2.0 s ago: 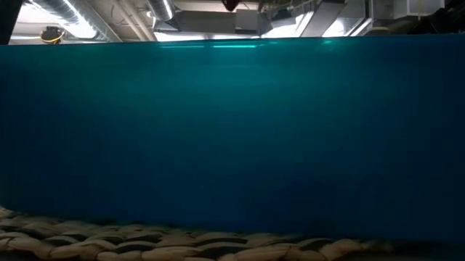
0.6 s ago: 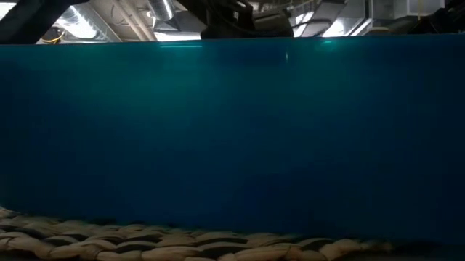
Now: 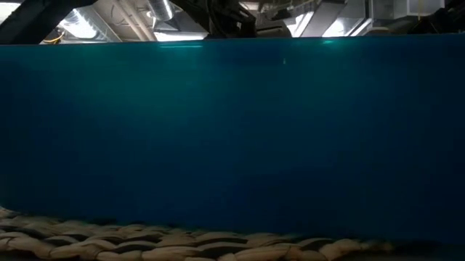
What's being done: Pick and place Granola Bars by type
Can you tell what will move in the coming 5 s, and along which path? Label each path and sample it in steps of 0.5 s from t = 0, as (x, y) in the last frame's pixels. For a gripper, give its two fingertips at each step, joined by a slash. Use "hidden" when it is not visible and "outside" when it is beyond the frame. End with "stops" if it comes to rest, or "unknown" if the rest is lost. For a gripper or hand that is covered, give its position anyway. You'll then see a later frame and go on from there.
left gripper: (229, 141)/(240, 145) (230, 104)/(237, 108) (225, 68)/(232, 70) (178, 54)/(186, 55) (126, 83)/(135, 85) (74, 112)/(84, 115) (64, 125)/(76, 128) (65, 132)/(87, 141) (70, 144)/(89, 151) (75, 157)/(90, 161) (79, 141)/(92, 145)

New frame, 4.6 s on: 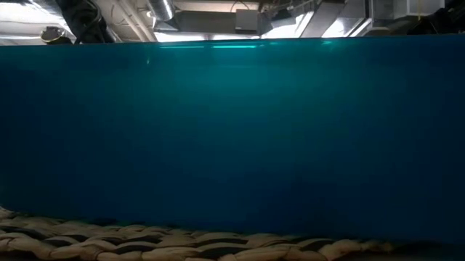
left gripper: (76, 159)/(91, 163) (80, 137)/(92, 140) (83, 114)/(93, 117) outside outside outside outside outside (185, 76)/(194, 78) (178, 98)/(187, 100) (169, 125)/(179, 128)

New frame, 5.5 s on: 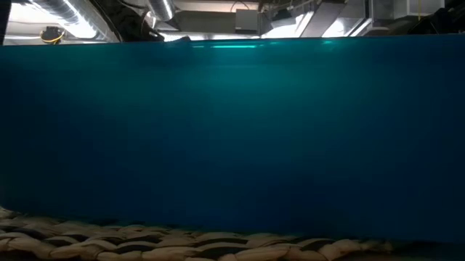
left gripper: (160, 152)/(171, 156) (151, 141)/(168, 149) (146, 103)/(171, 105) (145, 49)/(182, 36) outside outside outside outside outside outside outside

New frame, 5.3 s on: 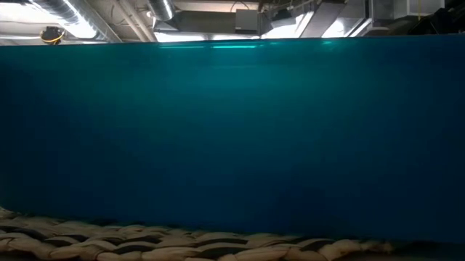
left gripper: outside outside outside outside outside outside outside outside (148, 30)/(167, 25) (153, 60)/(168, 59) (155, 103)/(167, 105)

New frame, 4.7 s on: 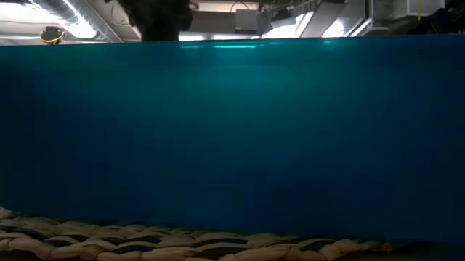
left gripper: (156, 80)/(169, 81) (154, 118)/(166, 121) (156, 147)/(168, 151) (159, 155)/(174, 160) (155, 141)/(175, 150) (153, 109)/(173, 120) outside outside outside outside outside

